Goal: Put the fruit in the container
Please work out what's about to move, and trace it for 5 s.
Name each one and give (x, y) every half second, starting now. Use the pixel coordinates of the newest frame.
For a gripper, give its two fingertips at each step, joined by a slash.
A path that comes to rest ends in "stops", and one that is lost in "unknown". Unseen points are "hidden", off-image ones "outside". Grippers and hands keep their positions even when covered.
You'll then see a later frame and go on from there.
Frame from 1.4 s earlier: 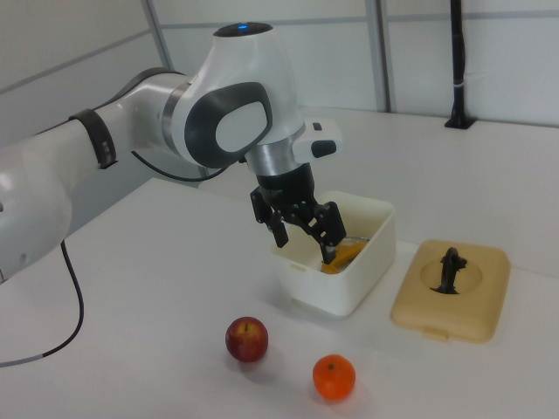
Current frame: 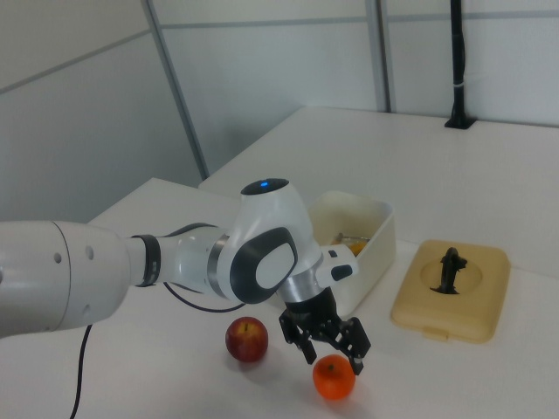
orange: (334, 377) (337, 371) (339, 365) (336, 334) (327, 285) (320, 246) (331, 268) (335, 274) stops
red apple: (247, 340) (247, 340) (247, 340) (247, 340) (247, 340) (247, 340) (247, 340) (247, 340) (247, 340) (257, 292) (267, 241)
gripper: (359, 371)/(316, 362) (356, 382)/(316, 374) (355, 383)/(320, 377) (349, 311)/(317, 300) (323, 245)/(297, 229) (331, 254)/(309, 237) (317, 256)/(290, 240) (263, 293)/(232, 281) (258, 338)/(227, 329) (266, 346)/(237, 339) (281, 259)/(254, 246)

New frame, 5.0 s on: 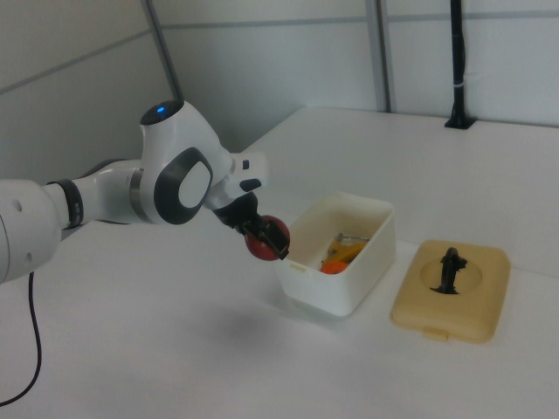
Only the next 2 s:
red apple: (267, 237) (286, 251) (306, 264) stops
gripper: (284, 255)/(257, 242) (315, 254)/(291, 235) (322, 247)/(297, 226) (291, 276)/(258, 262) (299, 282)/(263, 267)

